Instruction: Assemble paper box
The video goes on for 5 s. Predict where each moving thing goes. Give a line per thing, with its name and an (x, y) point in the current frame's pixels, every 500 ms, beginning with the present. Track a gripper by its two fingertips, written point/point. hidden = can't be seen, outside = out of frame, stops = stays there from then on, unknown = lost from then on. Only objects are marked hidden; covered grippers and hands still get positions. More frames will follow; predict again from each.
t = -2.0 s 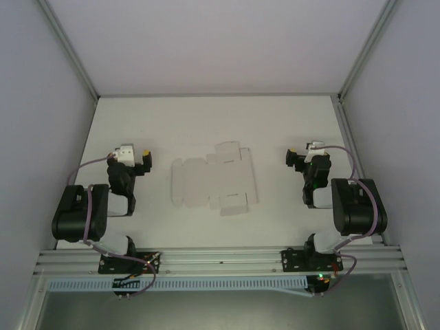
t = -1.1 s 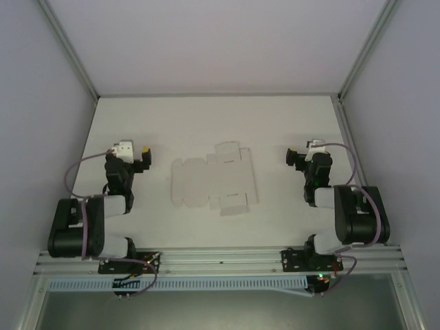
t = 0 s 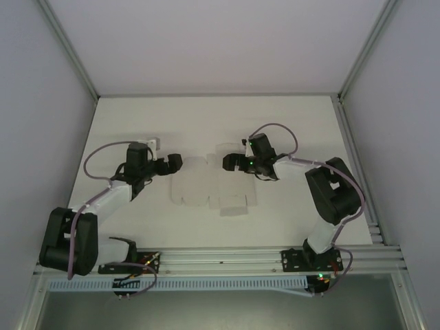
white paper box: (215, 179) (216, 173) (217, 166) (218, 158) (219, 141) (221, 125) (220, 141) (219, 157) (220, 183) (226, 173) (224, 181)
robot's left gripper: (158, 159)/(179, 156) (175, 175)/(190, 171) (192, 172)/(192, 172) (192, 148)/(192, 148) (187, 132)/(188, 132) (186, 133)/(186, 133) (185, 132)/(186, 133) (149, 144)/(171, 138) (151, 151)/(173, 145) (156, 151)/(177, 147) (159, 151)/(180, 146)
robot's right gripper: (224, 162)/(243, 163) (225, 162)/(244, 164) (228, 160)/(246, 163) (248, 140)/(267, 143) (263, 134)/(279, 134) (260, 134)/(268, 130) (262, 128)/(262, 128) (249, 155)/(249, 155) (244, 159)/(244, 159) (238, 147)/(238, 147) (230, 158)/(230, 158)

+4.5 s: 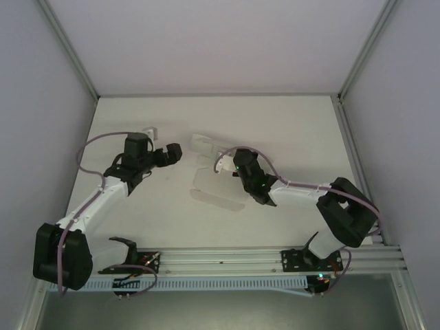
white paper box: (226, 173) (224, 181) (224, 182) (219, 180) (217, 177) (217, 174) (217, 172) (219, 172) (223, 177) stops
robot's left gripper: (156, 151)/(177, 147) (159, 151)/(180, 146) (175, 152)/(196, 152) (182, 151)/(203, 151) (178, 150)/(199, 149) (180, 155)/(192, 155) (192, 157)/(196, 158) (198, 157)/(198, 157) (213, 172)/(213, 172) (207, 163)/(214, 170) (162, 138)/(185, 142)
robot's right gripper: (238, 147)/(238, 147) (230, 158)/(230, 158) (231, 157)/(231, 157) (231, 156)/(231, 156) (234, 154)/(234, 154) (237, 153)/(237, 153) (240, 151)/(240, 151) (240, 152)/(240, 152) (241, 151)/(241, 151) (240, 153)/(240, 153) (235, 149)/(235, 149)

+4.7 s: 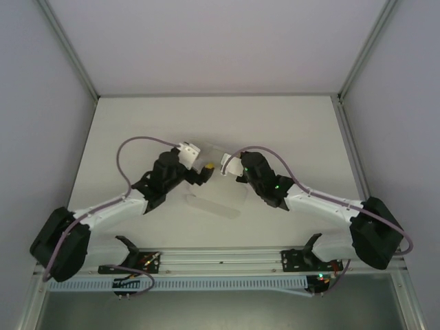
robot's left gripper: (190, 149)/(211, 162) (145, 144)/(166, 139) (154, 146)/(173, 141) (172, 146)/(189, 146) (183, 150)/(193, 153) (199, 156)/(203, 160) (163, 146)/(177, 148) (197, 155)/(204, 159) (195, 161)/(203, 167) (200, 160)/(208, 166) (206, 158)/(213, 162)
robot's right gripper: (239, 153)/(239, 153) (231, 146)/(231, 146) (228, 150)/(228, 150) (228, 150)/(228, 150) (228, 150)/(228, 150) (229, 151)/(229, 150) (230, 151)/(230, 151) (231, 151)/(231, 151) stops

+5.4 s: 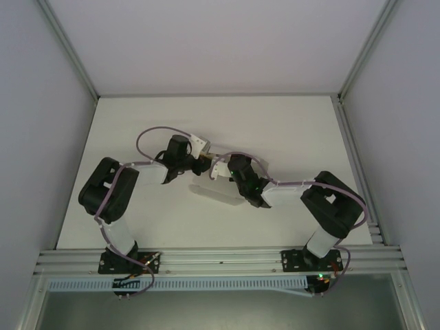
white paper box: (225, 173) (222, 174) (220, 173) (218, 170) (216, 165) (213, 159) (214, 156) (216, 154) (213, 152) stops
robot's left gripper: (208, 157)/(212, 159) (209, 153)/(209, 153) (208, 152)/(208, 152) (208, 154)/(208, 154) (202, 151)/(202, 151) (195, 140)/(195, 140) (198, 143)/(198, 143) (200, 142)/(200, 142) (193, 140)/(193, 140) (195, 141)/(195, 141) (198, 143)/(198, 143)
robot's right gripper: (233, 153)/(233, 153) (232, 153)/(232, 153) (230, 153)/(230, 153) (228, 158)/(231, 152) (234, 137)/(259, 122) (240, 132)/(267, 126) (231, 131)/(255, 130) (231, 128)/(253, 129) (264, 141)/(288, 148) (253, 146)/(277, 149) (238, 143)/(260, 142)

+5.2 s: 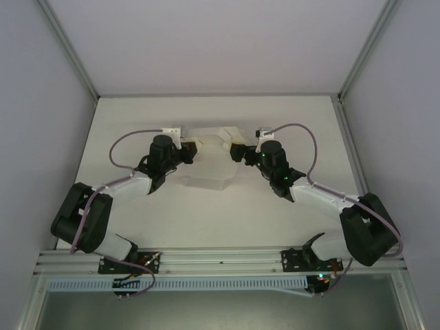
white paper box: (211, 155) (210, 156) (209, 157) (208, 157) (203, 159) (204, 160) (204, 161) (205, 161) (206, 161) (207, 159) (209, 157)
robot's right gripper: (234, 142)/(256, 141) (235, 141)/(260, 139) (268, 133)/(295, 136) (247, 133)/(270, 132) (221, 145)/(241, 138) (231, 141)/(255, 134) (236, 152)/(255, 140) (219, 153)/(232, 141) (219, 145)/(226, 139) (229, 129)/(230, 128) (233, 133)/(235, 133)

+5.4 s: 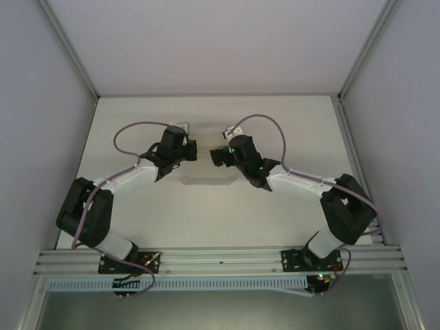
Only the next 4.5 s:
white paper box: (210, 156) (205, 159) (205, 165) (207, 171) (208, 171) (208, 171) (206, 170) (200, 166) (202, 162) (215, 159)
robot's left gripper: (194, 144)/(194, 144) (199, 134)/(199, 134) (202, 146)/(202, 146) (208, 147)/(208, 156) (213, 124)/(220, 149) (144, 123)/(170, 122) (146, 146)/(169, 140) (146, 146)/(169, 141) (145, 145)/(168, 140) (145, 142)/(169, 137)
robot's right gripper: (214, 147)/(238, 138) (233, 137)/(257, 132) (266, 147)/(291, 153) (268, 155)/(293, 160) (254, 157)/(278, 156) (218, 154)/(235, 144) (207, 159)/(215, 150) (207, 156)/(212, 151) (218, 154)/(218, 154) (236, 165)/(236, 165)

